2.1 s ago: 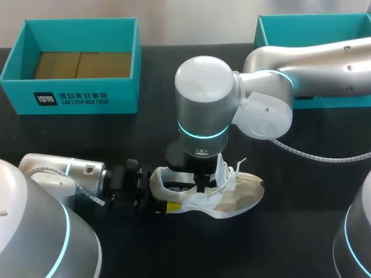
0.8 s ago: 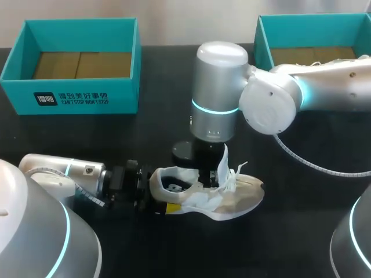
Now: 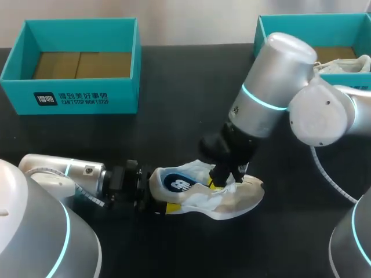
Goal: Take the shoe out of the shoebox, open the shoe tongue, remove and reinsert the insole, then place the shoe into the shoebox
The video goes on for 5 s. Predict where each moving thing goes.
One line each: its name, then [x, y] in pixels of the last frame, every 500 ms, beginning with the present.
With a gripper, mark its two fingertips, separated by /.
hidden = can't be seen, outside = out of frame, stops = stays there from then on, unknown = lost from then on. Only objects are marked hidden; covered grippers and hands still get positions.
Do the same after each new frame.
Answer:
black insole: [205, 193] [199, 188] [189, 185] [187, 183] [185, 181] stops
robot's right gripper: [211, 195]/[211, 194] [203, 185]/[202, 184] [189, 179]/[188, 179] [194, 179]/[184, 165] [197, 179]/[186, 156] [197, 179]/[186, 156] [187, 178]/[184, 157] [177, 183]/[181, 160] [178, 183]/[181, 167] [177, 183]/[178, 174] [177, 184]/[177, 180]

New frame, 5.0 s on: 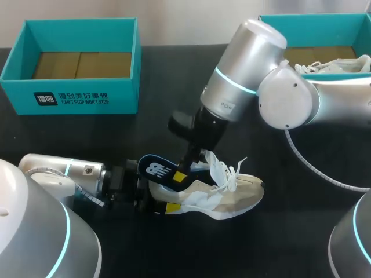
black insole: [184, 181] [178, 171] [172, 161] [165, 151] [159, 120] [166, 97] [182, 86] [198, 76] [215, 69] [231, 65] [248, 61]
robot's right gripper: [177, 184]/[177, 180] [171, 178]/[171, 178] [157, 160]/[157, 159] [160, 159]/[159, 158] [147, 127]/[147, 126] [161, 95]/[161, 94] [164, 94]/[163, 93] [187, 68]/[186, 67] [197, 67]/[197, 67] [231, 44]/[230, 44] [244, 55]/[244, 54]

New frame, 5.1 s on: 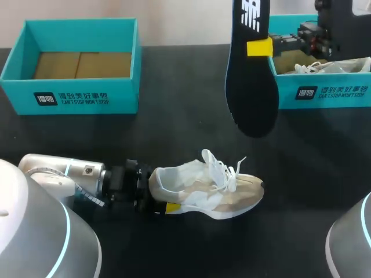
black insole: [252, 60] [281, 65] [299, 72] [295, 85] [291, 93] [291, 95] [292, 96] [292, 97] [293, 99] stops
robot's left gripper: [181, 184]/[180, 208] [181, 184]/[179, 208] [181, 184]/[179, 208] [181, 184]/[180, 208] [181, 184]/[179, 208] [178, 180]/[176, 207] [167, 180]/[163, 208] [158, 181]/[153, 208] [157, 178]/[150, 204] [154, 175]/[151, 201] [153, 179]/[150, 207]
robot's right gripper: [246, 54]/[245, 53] [277, 51]/[277, 50] [294, 59]/[294, 58] [289, 73]/[289, 73] [286, 81]/[286, 80] [287, 82]/[287, 82] [288, 83]/[288, 83] [289, 85]/[289, 84] [290, 86]/[290, 86] stops

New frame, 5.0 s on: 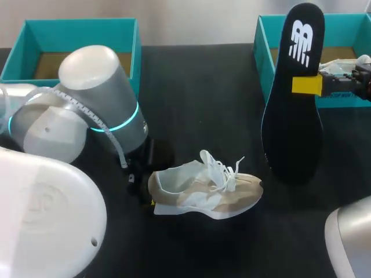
beige and white sneaker: [203, 189] [203, 189] [203, 189] [204, 190] [204, 191] [202, 189] [202, 188] [201, 188] [199, 187] [192, 180] [182, 182]
robot's left gripper: [153, 179]/[150, 207] [158, 167]/[155, 196] [175, 151]/[171, 179] [188, 159]/[187, 187] [192, 173]/[191, 185] [190, 174]/[189, 179] [186, 166]/[185, 183] [187, 175]/[187, 177] [188, 167]/[187, 168] [187, 154]/[185, 155] [185, 155]/[183, 156]

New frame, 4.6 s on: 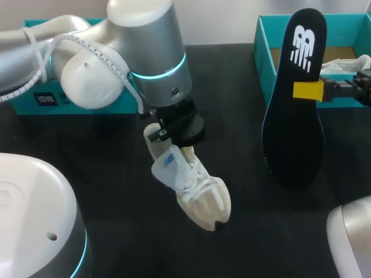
beige and white sneaker: [190, 178] [180, 183] [183, 190] [186, 197] [190, 199] [191, 196] stops
black insole: [294, 105] [294, 105] [294, 105] [294, 105] [294, 105] [294, 105] [294, 105] [294, 105] [291, 100] [285, 93] [280, 85]
robot's left gripper: [187, 153]/[185, 154] [185, 158]/[183, 159] [185, 170]/[183, 170] [193, 176]/[191, 176] [202, 177]/[200, 178] [207, 176]/[204, 176] [219, 159]/[198, 162] [216, 112]/[188, 125] [204, 79]/[184, 100] [189, 58]/[184, 86] [184, 55]/[183, 84]
robot's right gripper: [292, 94]/[291, 93] [291, 93]/[291, 93] [291, 93]/[291, 93] [291, 94]/[291, 93] [292, 94]/[291, 94] [291, 94]/[291, 94] [291, 94]/[291, 93] [291, 94]/[291, 93] [291, 93]/[291, 93] [291, 93]/[291, 93] [285, 85]/[285, 85]

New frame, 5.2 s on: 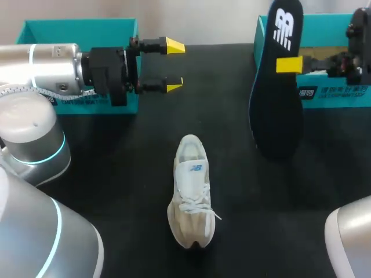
black insole: [278, 82] [269, 58] [252, 37] [240, 35] [228, 43] [215, 56] [202, 68] stops
robot's left gripper: [184, 55]/[182, 84] [183, 54]/[182, 84] [183, 54]/[182, 84] [184, 54]/[182, 84] [184, 54]/[182, 84] [183, 56]/[182, 84] [186, 61]/[187, 89] [192, 63]/[192, 84] [198, 66]/[197, 77] [201, 70]/[201, 72] [201, 70]/[201, 72]
robot's right gripper: [276, 72]/[276, 72] [269, 48]/[269, 48] [246, 26]/[246, 27] [239, 19]/[239, 20] [221, 24]/[221, 25] [211, 37]/[211, 38] [197, 51]/[197, 52] [195, 51]/[195, 53] [195, 51]/[195, 53] [195, 51]/[195, 53] [194, 48]/[195, 58]

